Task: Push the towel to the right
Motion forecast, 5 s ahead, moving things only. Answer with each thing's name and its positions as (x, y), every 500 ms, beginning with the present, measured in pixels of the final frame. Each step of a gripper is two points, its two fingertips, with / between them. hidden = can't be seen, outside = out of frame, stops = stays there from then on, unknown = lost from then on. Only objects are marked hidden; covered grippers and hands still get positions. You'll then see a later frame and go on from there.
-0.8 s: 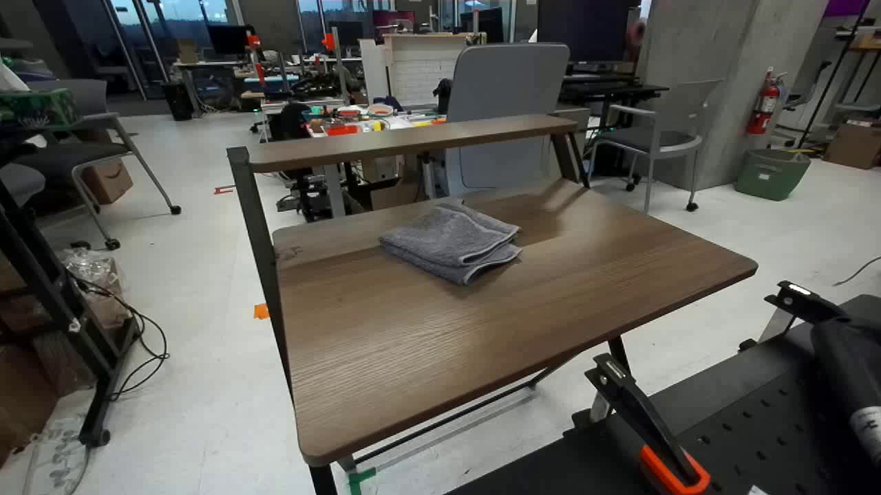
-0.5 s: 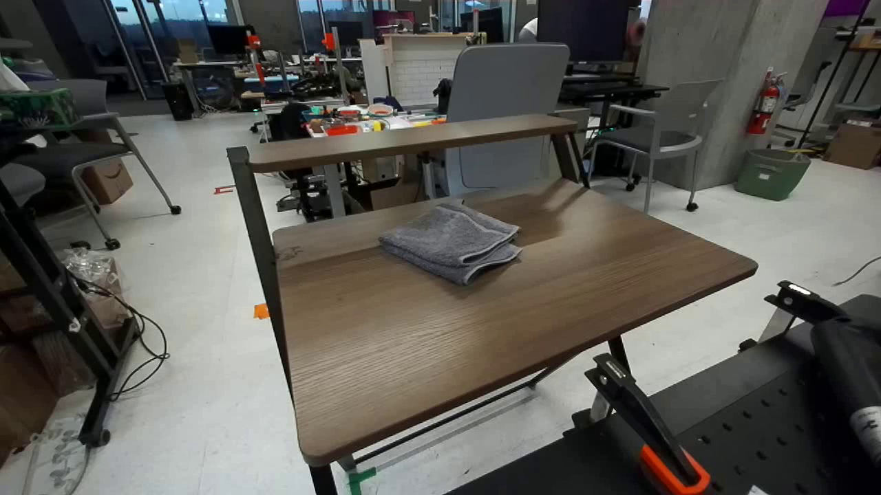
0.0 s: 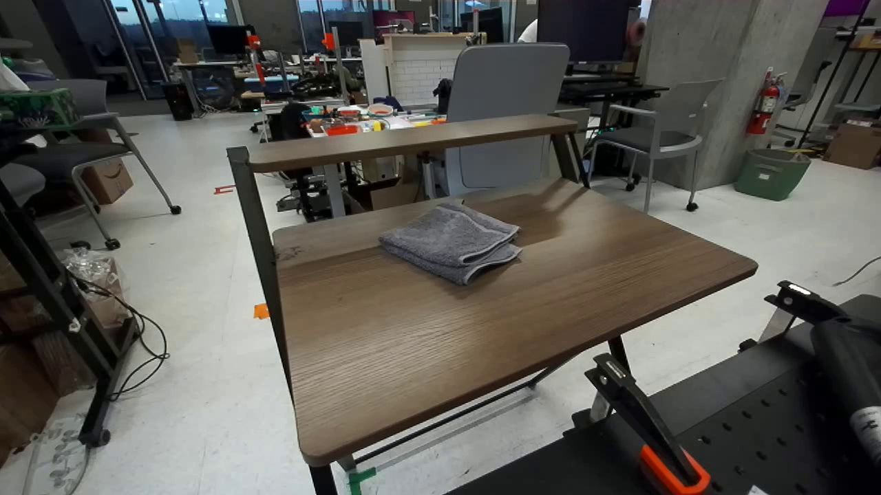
folded gray towel: (452, 242) (452, 242) (452, 242) (452, 242) (452, 242) (452, 242) (453, 242) (457, 241) (462, 240) (492, 236) (551, 230)
black robot gripper: outside outside outside (618, 11)/(670, 55) (553, 83)/(612, 98) (466, 173)/(529, 160) (439, 204)/(499, 193) (443, 222)/(500, 210) (447, 241)/(501, 227) (477, 247)/(528, 235) (539, 240)/(584, 231)

